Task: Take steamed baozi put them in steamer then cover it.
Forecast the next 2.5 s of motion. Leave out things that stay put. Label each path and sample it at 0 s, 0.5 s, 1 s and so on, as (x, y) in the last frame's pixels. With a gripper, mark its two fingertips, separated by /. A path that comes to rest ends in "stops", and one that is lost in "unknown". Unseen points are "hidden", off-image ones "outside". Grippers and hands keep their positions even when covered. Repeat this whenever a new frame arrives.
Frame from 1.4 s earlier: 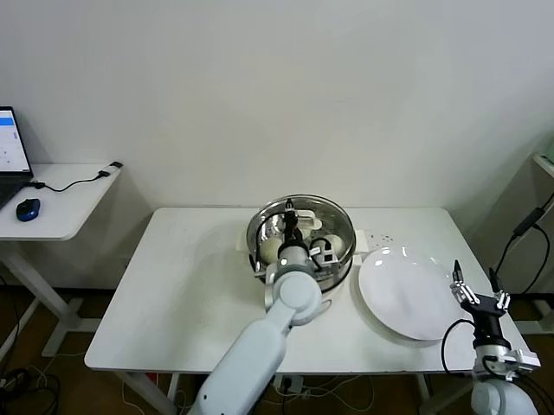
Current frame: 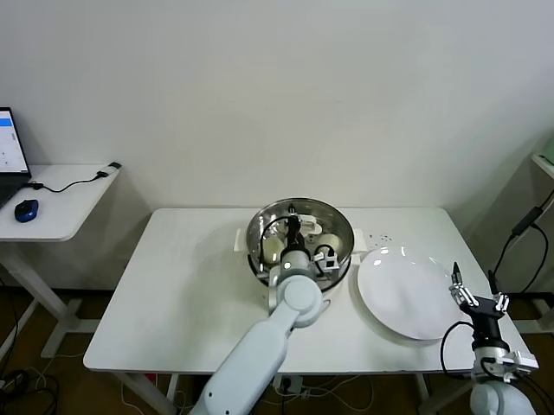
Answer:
robot's left gripper: (290, 204)/(290, 207) (291, 204)/(291, 208) (298, 199)/(300, 219) (303, 204)/(307, 231) (282, 202)/(296, 230) (199, 250)/(231, 267)
robot's right gripper: (487, 274)/(452, 266) (487, 275)/(452, 266) (488, 275)/(453, 267) (486, 275)/(452, 266) (466, 278)/(432, 272) (420, 293)/(387, 294)

